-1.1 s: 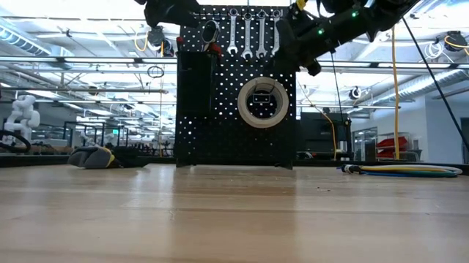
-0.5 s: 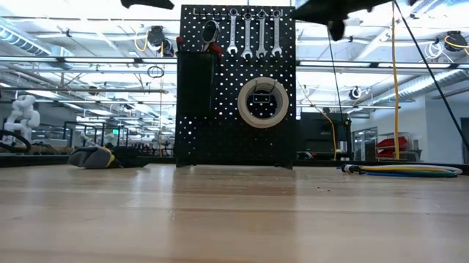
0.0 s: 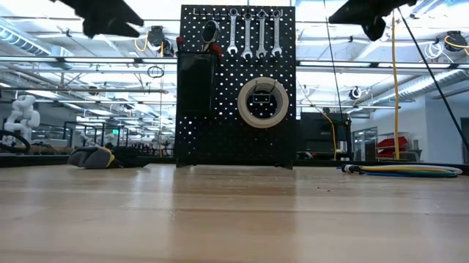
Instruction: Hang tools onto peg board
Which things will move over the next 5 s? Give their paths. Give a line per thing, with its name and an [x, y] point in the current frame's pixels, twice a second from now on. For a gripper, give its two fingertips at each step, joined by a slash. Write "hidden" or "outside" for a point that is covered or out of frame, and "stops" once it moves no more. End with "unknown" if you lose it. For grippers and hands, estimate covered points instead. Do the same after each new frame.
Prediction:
robot's left gripper: [142, 33]/[145, 22] [117, 43]/[121, 31] [111, 59]/[115, 47] [112, 72]/[115, 59] [122, 79]/[124, 65] [125, 70]/[118, 52] [128, 73]/[124, 65] stops
robot's right gripper: [329, 20]/[329, 20] [335, 36]/[335, 36] [351, 58]/[351, 58] [352, 77]/[352, 77] [352, 87]/[352, 87] [353, 88]/[353, 88] [353, 97]/[353, 97] stops

